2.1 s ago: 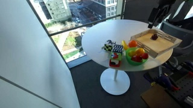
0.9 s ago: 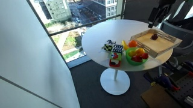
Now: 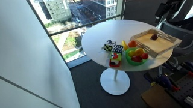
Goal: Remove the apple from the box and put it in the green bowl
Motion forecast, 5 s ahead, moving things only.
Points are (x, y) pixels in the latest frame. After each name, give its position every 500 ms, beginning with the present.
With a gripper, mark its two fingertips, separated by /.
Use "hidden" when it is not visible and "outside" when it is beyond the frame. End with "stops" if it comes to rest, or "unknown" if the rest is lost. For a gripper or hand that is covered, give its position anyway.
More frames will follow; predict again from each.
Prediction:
gripper: (168, 20)/(157, 23) (171, 23)/(160, 25) (168, 26)/(157, 28) (167, 27)/(156, 29) (167, 27)/(156, 29) (166, 29)/(156, 31) (166, 31)/(156, 32) (165, 31)/(154, 32) (162, 32)/(152, 34) (160, 34)/(151, 35) (161, 34)/(151, 36)

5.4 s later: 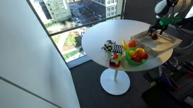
dark red apple: (154, 37) (154, 37) (154, 37) (154, 37) (154, 36) (155, 34) (154, 31) (153, 29) stops
gripper: (160, 34)/(151, 36) (159, 35)/(150, 36) (159, 35)/(150, 36) (157, 36)/(151, 37) (157, 36)/(152, 37) (158, 34)/(152, 35) (157, 31)/(151, 32) (156, 29)/(150, 30) stops

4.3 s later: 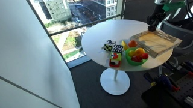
dark red apple: (152, 29) (152, 29) (152, 29) (150, 28) (146, 28) (143, 31) (140, 34) (139, 38) (139, 39) stops
gripper: (155, 28)/(149, 29) (155, 28)/(149, 30) (155, 28)/(149, 30) (153, 28)/(148, 29) (148, 26)/(143, 28) (145, 29)/(140, 31) (142, 32)/(138, 35) (141, 36)/(137, 40) (141, 37)/(137, 40) stops

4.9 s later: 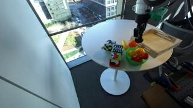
dark red apple: (139, 40) (136, 41) (135, 43) (135, 47) (136, 49) (134, 52) (130, 55) stops
gripper: (140, 38)/(137, 41) (137, 38)/(134, 42) (136, 40)/(133, 44) (136, 44)/(134, 48) (137, 46)/(134, 51) (137, 47)/(134, 52) (138, 45)/(134, 52) (142, 42)/(137, 49) (148, 35)/(141, 41) (156, 27)/(147, 33) (158, 21)/(148, 26)

